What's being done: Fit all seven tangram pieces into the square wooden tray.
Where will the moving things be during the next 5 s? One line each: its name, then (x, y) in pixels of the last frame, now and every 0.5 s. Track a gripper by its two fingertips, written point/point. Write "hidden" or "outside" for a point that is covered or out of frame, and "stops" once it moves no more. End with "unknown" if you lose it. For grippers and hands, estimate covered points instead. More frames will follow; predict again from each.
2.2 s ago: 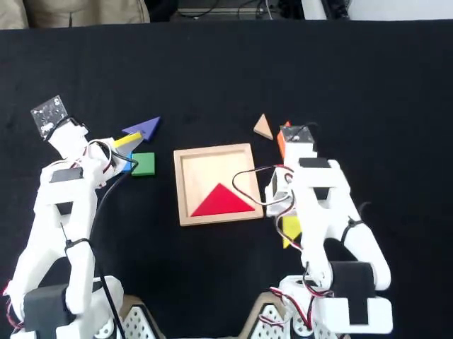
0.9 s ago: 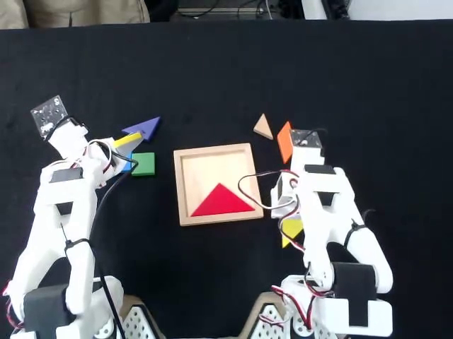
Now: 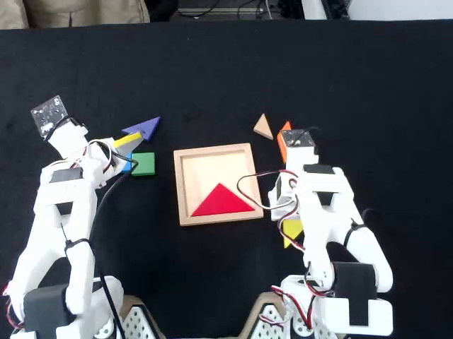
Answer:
large yellow triangle: (292, 217) (292, 217) (292, 215) (257, 183) (219, 168) (199, 175) (196, 179) (197, 180) (198, 179) (196, 183) (194, 186)
right gripper: (282, 210)/(304, 208) (282, 210)/(304, 208) (282, 207)/(303, 205) (245, 178)/(266, 171) (207, 163)/(226, 154) (186, 169)/(205, 159) (183, 173)/(202, 164) (183, 180)/(204, 168) (202, 167)/(219, 159) (208, 168)/(220, 162) (212, 175)/(224, 169)

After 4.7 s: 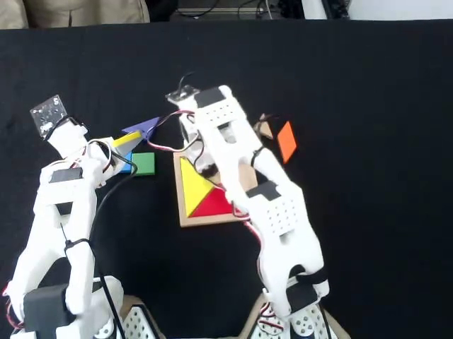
left gripper: (105, 165)/(142, 136) (105, 165)/(142, 136) (105, 165)/(142, 136) (96, 157)/(127, 136) (87, 149)/(112, 136) (88, 145)/(127, 135) (123, 157)/(154, 147) (120, 157)/(150, 144) (117, 157)/(147, 142) stops
right gripper: (204, 175)/(215, 169) (218, 174)/(229, 169) (215, 182)/(226, 177) (248, 167)/(260, 164) (281, 153)/(294, 151) (295, 168)/(308, 167) (309, 162)/(322, 162) (296, 155)/(313, 152) (282, 148)/(304, 142) (275, 145)/(298, 138) (272, 146)/(296, 138)

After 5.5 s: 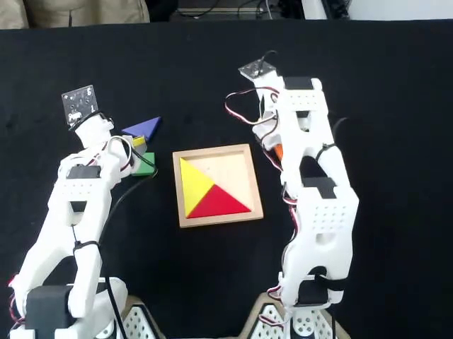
orange parallelogram: (284, 144) (280, 146) (277, 148) (275, 148) (274, 149) (270, 152) (258, 165) (245, 177) (235, 187) stops
right gripper: (268, 147)/(293, 138) (267, 150)/(289, 140) (267, 152)/(285, 142) (267, 152)/(283, 143) (267, 151)/(282, 143) (261, 149)/(277, 143) (248, 162)/(265, 156) (236, 176)/(253, 169) (226, 186)/(243, 179) (225, 187)/(244, 179) (224, 184)/(245, 174)

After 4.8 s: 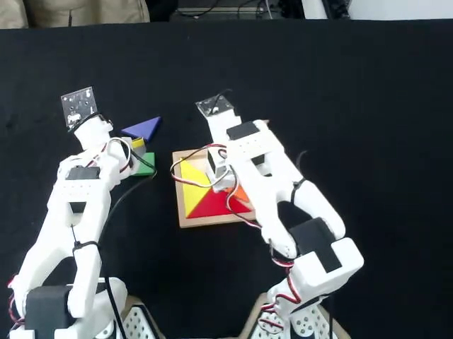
large yellow triangle: (193, 186) (194, 186) (197, 188) (200, 190) (202, 191) (202, 191) (202, 191) (202, 192) stops
orange parallelogram: (237, 184) (236, 184) (240, 188) (243, 192) (247, 195) (250, 197) (250, 197) (250, 198) (251, 199) hidden hidden
square wooden tray: (217, 186) (217, 186) (220, 188) (222, 191) stops
large red triangle: (218, 204) (218, 204) (221, 206) (224, 209) (227, 210) stops
right gripper: (224, 189)/(246, 179) (222, 176)/(244, 165) (226, 181)/(245, 172) (230, 187)/(245, 178) (235, 192)/(247, 184) (237, 195)/(249, 188) (240, 186)/(251, 180) (242, 183)/(253, 177) (242, 184)/(252, 178) (233, 187)/(243, 180) (224, 189)/(234, 182)

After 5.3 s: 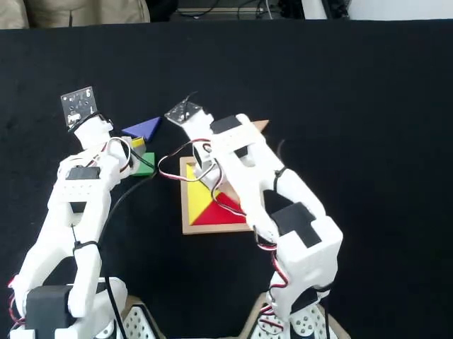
purple triangle: (144, 129) (144, 129) (144, 129) (144, 129) (144, 129) (144, 128) (148, 123) (156, 115) (189, 117) (228, 145) (228, 172)
left gripper: (116, 158)/(144, 142) (116, 158)/(144, 141) (118, 147)/(148, 138) (125, 131)/(146, 140) (133, 122)/(144, 145) (139, 122)/(149, 147) (143, 119)/(152, 142) (152, 112)/(160, 132) (185, 114)/(191, 132) (227, 139)/(226, 156) (229, 161)/(225, 178)
right gripper: (219, 191)/(229, 184) (232, 172)/(242, 166) (252, 162)/(263, 157) (270, 160)/(281, 156) (279, 157)/(291, 154) (279, 157)/(290, 155) (282, 156)/(294, 154) (291, 153)/(302, 152) (308, 150)/(319, 151) (326, 150)/(337, 152) (342, 151)/(353, 155)

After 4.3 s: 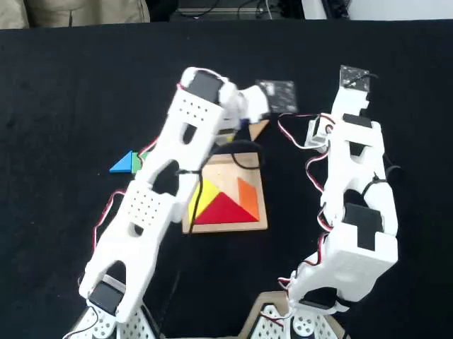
purple triangle: (229, 127) (228, 172) hidden hidden hidden hidden (241, 165) (243, 168) stops
left gripper: (226, 122)/(228, 141) (228, 163)/(224, 180) (230, 158)/(228, 175) (231, 151)/(239, 166) (229, 148)/(247, 143) (234, 157)/(254, 148) (238, 167)/(256, 150) (238, 170)/(251, 152) (236, 170)/(252, 152) (237, 172)/(280, 136) (203, 159)/(259, 124)
right gripper: (319, 149)/(330, 151) (336, 150)/(348, 154) (352, 152)/(362, 158) (359, 154)/(369, 160) (362, 155)/(372, 162) (362, 155)/(372, 162) (362, 155)/(372, 162) (362, 155)/(372, 162) (362, 155)/(372, 162) (361, 155)/(371, 161) (355, 153)/(365, 159)

